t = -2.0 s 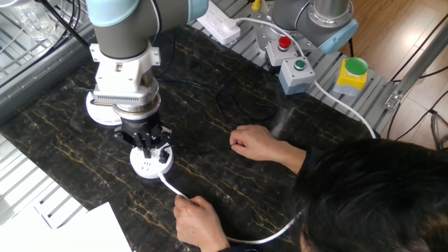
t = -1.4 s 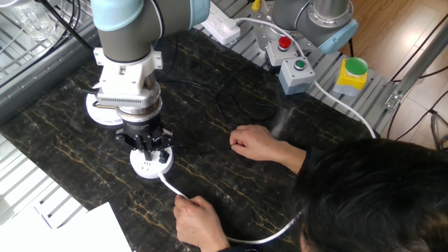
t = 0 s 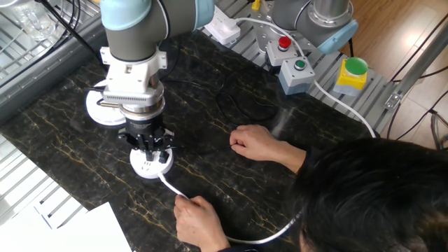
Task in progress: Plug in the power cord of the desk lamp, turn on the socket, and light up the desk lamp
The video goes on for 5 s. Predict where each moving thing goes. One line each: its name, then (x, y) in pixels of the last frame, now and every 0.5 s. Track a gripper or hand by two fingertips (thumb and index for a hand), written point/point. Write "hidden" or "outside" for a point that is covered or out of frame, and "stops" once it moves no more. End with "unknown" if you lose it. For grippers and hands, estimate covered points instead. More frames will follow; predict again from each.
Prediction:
desk lamp with white base: (112, 101) (112, 101) (112, 101) (112, 101) (113, 102) (114, 103) (119, 114) (115, 113) stops
hand on the right: (232, 147)/(231, 143) (232, 147)/(231, 143) (232, 147)/(231, 143) (231, 154)/(234, 147) (194, 132)/(194, 123) (147, 104)/(143, 92) (134, 106)/(127, 87) (130, 109)/(123, 88) (154, 125)/(148, 107) (186, 144)/(180, 131) (218, 162)/(212, 155)
gripper: (152, 156)/(152, 156) (151, 150)/(150, 150) (128, 137)/(128, 137) (107, 129)/(106, 129) (121, 119)/(121, 119) (126, 112)/(125, 112) (113, 115)/(112, 115) (98, 123)/(98, 123) (85, 125)/(84, 125) (86, 120)/(86, 120) (90, 115)/(89, 115)

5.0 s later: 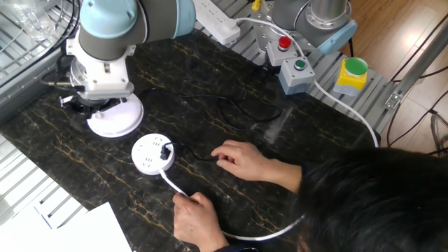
gripper: (90, 115)/(89, 115) (93, 116)/(93, 116) (97, 117)/(97, 118) (116, 118)/(115, 118) (127, 115)/(126, 115) (146, 126)/(146, 125) (151, 132)/(151, 132) (135, 127)/(134, 127) (133, 131)/(132, 131) (127, 146)/(127, 145) (116, 134)/(116, 134)

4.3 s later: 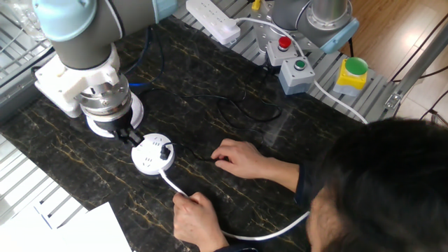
gripper: (128, 143)/(127, 143) (125, 141)/(125, 141) (104, 127)/(103, 126) (98, 117)/(97, 117) (97, 109)/(96, 109) (94, 109)/(94, 109) (96, 112)/(95, 112) (98, 112)/(98, 112) (100, 113)/(100, 113) (101, 117)/(100, 116) (97, 118)/(97, 118)

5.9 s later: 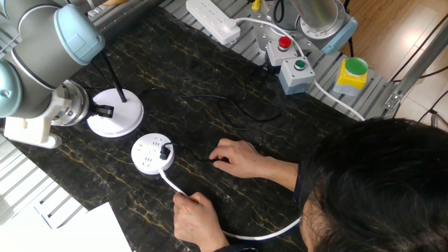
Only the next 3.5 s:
gripper: (100, 111)/(99, 111) (99, 113)/(99, 113) (101, 113)/(101, 113) (103, 114)/(102, 114) (103, 114)/(102, 114) (107, 121)/(106, 121) (115, 140)/(114, 139) (113, 133)/(112, 132)

